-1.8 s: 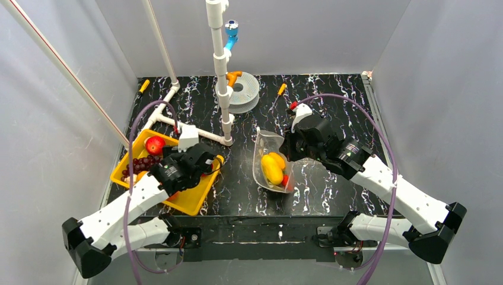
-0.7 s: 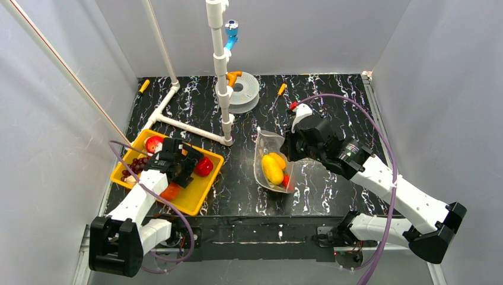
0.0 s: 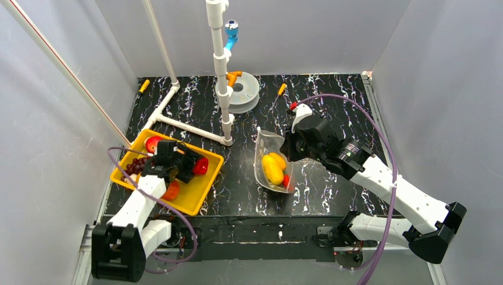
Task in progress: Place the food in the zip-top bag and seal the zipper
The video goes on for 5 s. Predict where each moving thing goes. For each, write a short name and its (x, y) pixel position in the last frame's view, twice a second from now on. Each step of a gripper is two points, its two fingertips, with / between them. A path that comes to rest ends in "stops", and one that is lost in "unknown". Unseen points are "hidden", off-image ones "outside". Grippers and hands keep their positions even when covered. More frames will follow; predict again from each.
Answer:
red bell pepper: (200, 166) (203, 146) (235, 153) (256, 158) (265, 157) (266, 153) (266, 160) (267, 165) stops
robot's left gripper: (195, 171)/(202, 156) (198, 151)/(209, 142) (226, 145)/(230, 141) (252, 150)/(256, 153) (258, 152)/(272, 155) (257, 144)/(274, 148) (255, 142)/(279, 149) (245, 140)/(268, 149) (200, 144)/(226, 152) (164, 166)/(191, 160) (157, 190)/(177, 176)

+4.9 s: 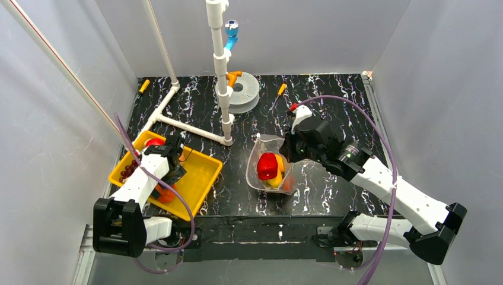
small orange pumpkin: (165, 193) (169, 184) (174, 175) (194, 159) (233, 152) (262, 162) (268, 157) (265, 170) (267, 180) (270, 179) (280, 173)
long yellow fruit: (272, 172) (272, 172) (272, 172) (272, 172) (272, 172) (273, 173) (275, 173) (276, 173) (276, 174) (272, 174) (255, 174)
robot's left gripper: (155, 197)/(173, 181) (164, 202)/(178, 184) (165, 194)/(177, 177) (201, 153)/(212, 146) (252, 168)/(254, 177) (265, 162)/(274, 169) (258, 155)/(275, 160) (245, 152)/(263, 158) (238, 173)/(253, 175) (258, 171)/(258, 171) (260, 158)/(260, 158)

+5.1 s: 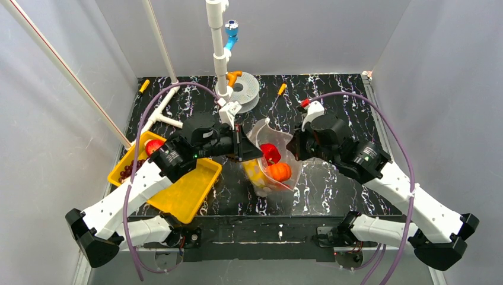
small orange pumpkin: (278, 172) (278, 172) (280, 175) (285, 174) (289, 173) (289, 172) (287, 170) stops
orange-yellow mango: hidden hidden (142, 183) (144, 185) (145, 186) hidden hidden (146, 184) (148, 181) (160, 162) (192, 149)
clear zip-top bag: (270, 159) (272, 162) (273, 164) (277, 164) (281, 167) (282, 169) (279, 169) stops
long yellow fruit: (255, 173) (261, 178) (267, 176) (272, 177) (277, 180) (278, 182) (277, 181) stops
robot's left gripper: (263, 153)/(263, 153) (259, 161)/(260, 161) (257, 165)/(258, 165) (215, 152)/(236, 155) (149, 171)/(175, 162) (131, 173)/(154, 162) (131, 180)/(147, 169) (134, 188)/(149, 174) (140, 193)/(154, 179) (147, 183)/(157, 171) (167, 171)/(176, 159)

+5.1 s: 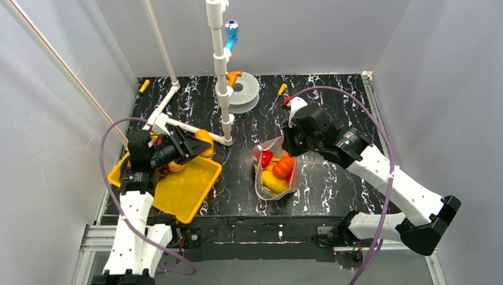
orange-yellow mango: (204, 144) (246, 156) (262, 160) (264, 170) (267, 181) (268, 183) (271, 183) stops
clear zip-top bag: (276, 168) (274, 168) (268, 166) (266, 165) (268, 166) (269, 166) (271, 166) stops
robot's left gripper: (203, 149)/(210, 144) (248, 160)/(250, 163) (262, 168)/(272, 170) (253, 165)/(274, 168) (232, 155)/(252, 166) (178, 148)/(206, 151) (154, 162)/(179, 152) (127, 181)/(145, 163) (125, 185)/(136, 173) (126, 180)/(131, 174) (123, 179)/(128, 173)

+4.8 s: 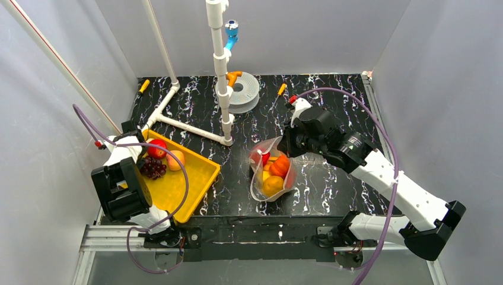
small orange pumpkin: (280, 166) (278, 167) (278, 167) (278, 167) (278, 167) (278, 167) (276, 167) (275, 167) (276, 168) (273, 168) (267, 167)
white garlic bulb: hidden hidden hidden hidden (166, 135) (201, 133) hidden hidden (266, 171) (266, 172) hidden
long yellow fruit: (269, 179) (267, 180) (267, 180) (267, 180) (267, 180) (266, 180) (266, 181) (266, 181) (265, 181) (262, 182) (257, 185)
robot's left gripper: (125, 180)/(131, 174) (122, 180)/(128, 173) (125, 188)/(133, 177) (126, 183)/(130, 177) (149, 155)/(155, 149) (211, 141)/(214, 142) (254, 169)/(258, 172) (255, 165)/(272, 176) (238, 162)/(256, 174) (246, 178)/(255, 182) (255, 180)/(256, 180)

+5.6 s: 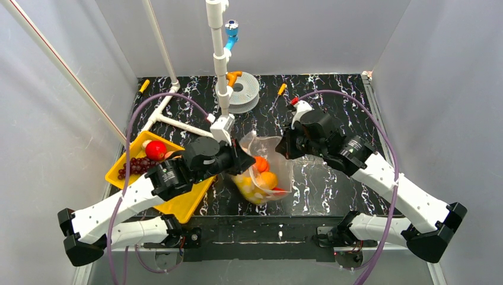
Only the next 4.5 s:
red bell pepper: hidden (260, 156) (266, 153) (271, 156) stops
small orange pumpkin: (259, 165) (272, 161) (276, 162) (280, 163) (281, 164) (280, 165) (280, 167) stops
orange-yellow mango: (266, 181) (276, 179) (276, 180) (280, 182) (283, 183) (282, 184) (281, 185) (279, 186) stops
white garlic bulb: hidden (259, 153) (264, 153) (268, 156) stops
peach: (173, 161) (174, 161) (174, 161) (174, 161) hidden (173, 160) (213, 161) (260, 177) (270, 177) (267, 184)
clear zip-top bag: (262, 169) (271, 167) (273, 168) (278, 169) (280, 171) (280, 171) (280, 173) (279, 173) stops
long yellow fruit: (251, 188) (266, 177) (268, 178) (272, 179) (274, 180) (274, 181) (273, 182) hidden hidden hidden
robot's left gripper: (254, 158)/(255, 158) (231, 160)/(249, 164) (176, 146)/(203, 148) (153, 155)/(178, 149) (159, 163)/(181, 157) (164, 163)/(179, 159) (206, 157)/(217, 155) (260, 179)/(267, 189) (261, 172)/(276, 185) (243, 161)/(261, 175)
robot's right gripper: (277, 147)/(277, 147) (284, 146)/(284, 146) (285, 148)/(285, 148) (287, 148)/(287, 148) (287, 148)/(287, 148) (288, 148)/(288, 148) (286, 151)/(286, 151) (280, 151)/(280, 151) stops

